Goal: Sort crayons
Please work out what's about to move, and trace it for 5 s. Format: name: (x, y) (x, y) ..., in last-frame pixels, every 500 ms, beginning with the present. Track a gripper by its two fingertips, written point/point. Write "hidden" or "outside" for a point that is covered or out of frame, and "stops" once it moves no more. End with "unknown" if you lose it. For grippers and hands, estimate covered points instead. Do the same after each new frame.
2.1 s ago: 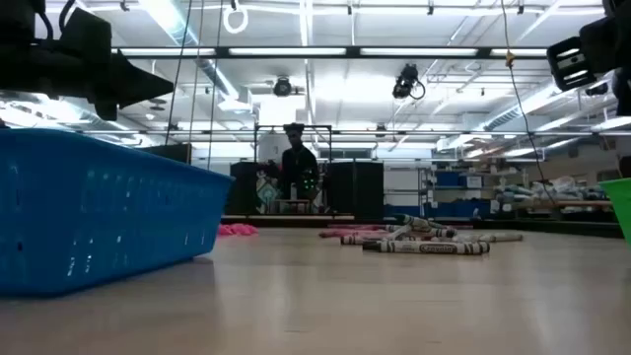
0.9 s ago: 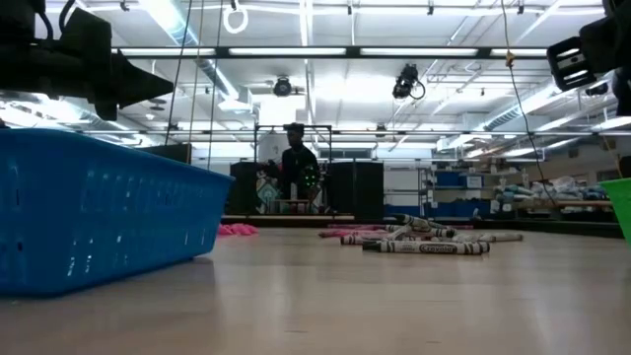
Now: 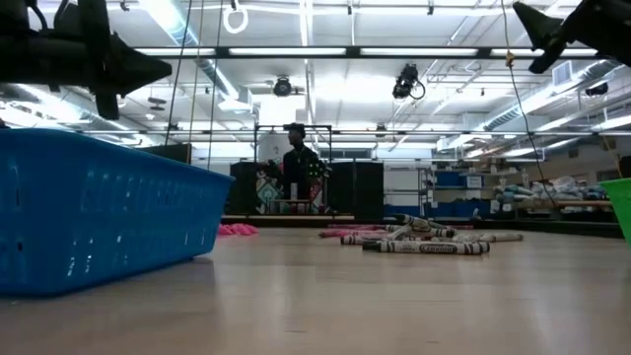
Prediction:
robot's left gripper: (171, 69)/(171, 66) (167, 38)/(167, 36) (188, 33)/(188, 31) (199, 48)/(198, 42) (201, 48)/(200, 39) (204, 44)/(203, 35) (207, 53)/(207, 45) stops
robot's right gripper: outside/(510, 7) (512, 3)/(504, 35) (444, 20)/(444, 46) (359, 52)/(366, 68) (324, 47)/(334, 60) (311, 61)/(321, 74) (340, 85)/(346, 95) (446, 150)/(442, 150) (494, 201)/(487, 197) (421, 189)/(416, 187) (396, 209)/(390, 202)

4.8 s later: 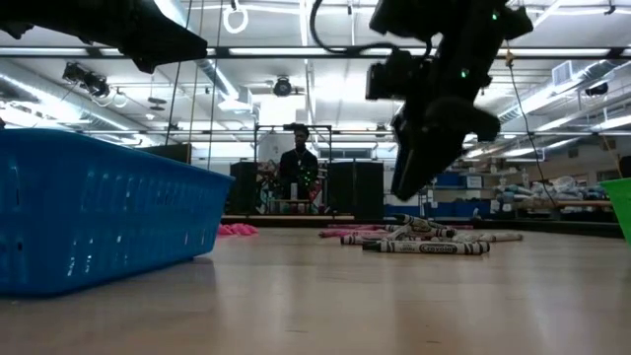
dark crayon: (416, 223) (416, 223) (416, 223) (422, 221) (412, 194) (460, 136) (607, 70) hidden hidden hidden hidden
robot's right gripper: (402, 200)/(395, 195) (392, 208)/(386, 202) (417, 233)/(410, 225) (417, 229)/(415, 227) (410, 198)/(408, 197) (468, 139)/(466, 142) outside outside outside outside outside

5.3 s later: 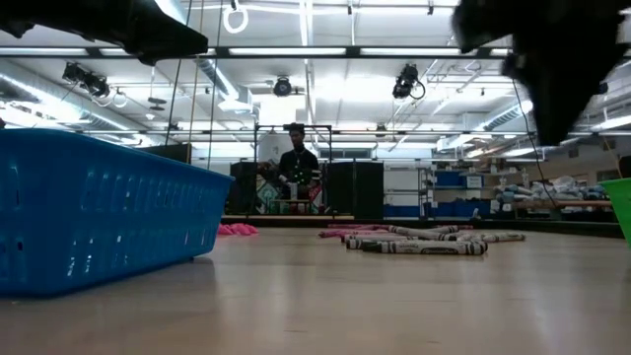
dark crayon: (421, 234) (421, 234) (421, 234) (425, 234) (429, 208) (425, 144) (528, 87) (609, 64) hidden hidden hidden
robot's left gripper: (208, 48)/(208, 42) (207, 52)/(207, 46) (207, 53)/(207, 46) (207, 53)/(207, 47) (207, 53)/(207, 47) (207, 53)/(207, 46) (208, 57)/(209, 52) (211, 56)/(215, 54) stops
robot's right gripper: (550, 145)/(541, 145) (434, 204)/(435, 201) (418, 224)/(422, 217) (428, 243)/(430, 237) (440, 238)/(440, 236) (432, 150)/(432, 149) (598, 99)/(591, 101) outside outside outside (624, 120)/(613, 120)

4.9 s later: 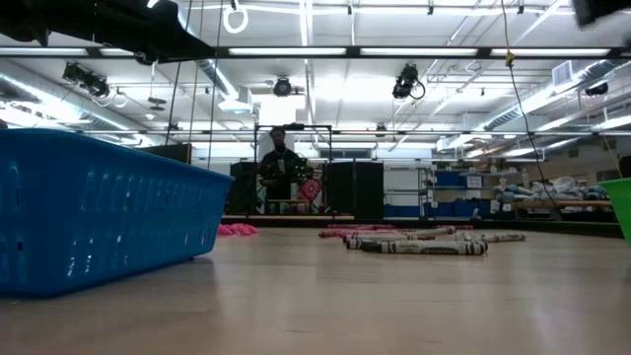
dark crayon: (385, 240) (385, 240) (385, 240) (385, 240) (385, 240) (389, 233) (405, 190) (454, 119) hidden hidden hidden
robot's left gripper: (209, 55)/(215, 52) (214, 54)/(218, 50) (219, 66)/(223, 61) (218, 66)/(220, 61) (218, 67)/(220, 61) (218, 67)/(220, 61) (218, 67)/(220, 61) (217, 71)/(219, 66) stops
robot's right gripper: outside (473, 141)/(470, 143) (387, 173)/(387, 174) (371, 232)/(371, 229) (385, 251)/(385, 247) (390, 252)/(390, 251) (386, 185)/(386, 185) (474, 115)/(473, 118) outside outside outside

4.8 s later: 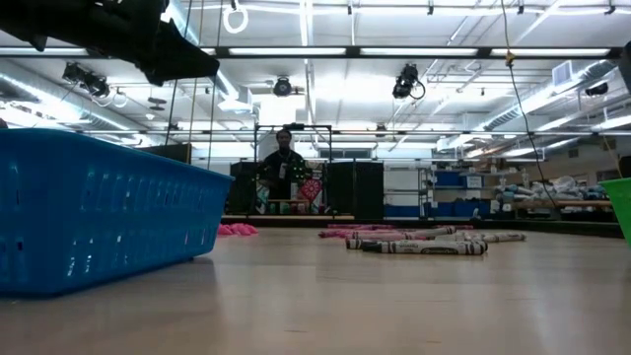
robot's left gripper: (217, 72)/(219, 66) (216, 75)/(218, 69) (216, 75)/(218, 69) (217, 72)/(219, 66) (220, 59)/(221, 56) (218, 45)/(223, 46) (217, 61)/(225, 60) (241, 93)/(246, 90) (244, 112)/(247, 109) (263, 127)/(265, 125) (270, 125)/(272, 126)
robot's right gripper: outside outside outside outside (484, 107)/(484, 108) (423, 126)/(424, 125) (378, 140)/(379, 140) (371, 133)/(371, 134) (374, 141)/(375, 142) (366, 184)/(370, 184) (349, 208)/(355, 206)

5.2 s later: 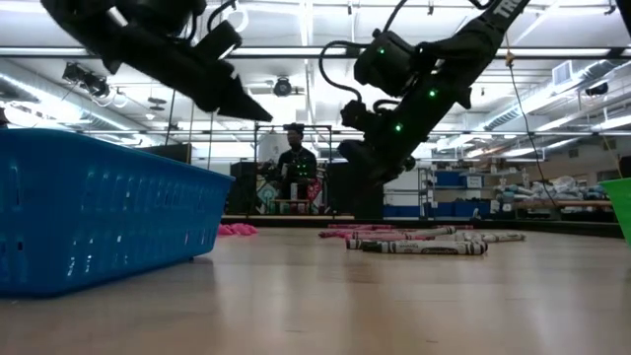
pink crayon: (373, 228) (373, 228) (373, 228) (373, 225) (387, 165) (476, 115) (592, 67) hidden hidden hidden hidden
robot's left gripper: (269, 120)/(272, 121) (262, 131)/(265, 134) (260, 136)/(263, 138) (263, 125)/(266, 127) (259, 123)/(260, 122) (254, 118)/(256, 117) (258, 95)/(260, 93) (258, 78)/(261, 76) (258, 74)/(261, 72) (258, 73)/(261, 72) (258, 95)/(260, 94)
robot's right gripper: (344, 199)/(350, 197) (349, 215)/(357, 211) (366, 234)/(372, 232) (370, 230)/(373, 230) (365, 167)/(367, 168) (455, 114)/(452, 120) (606, 44)/(598, 56) outside outside outside (561, 93)/(554, 102)

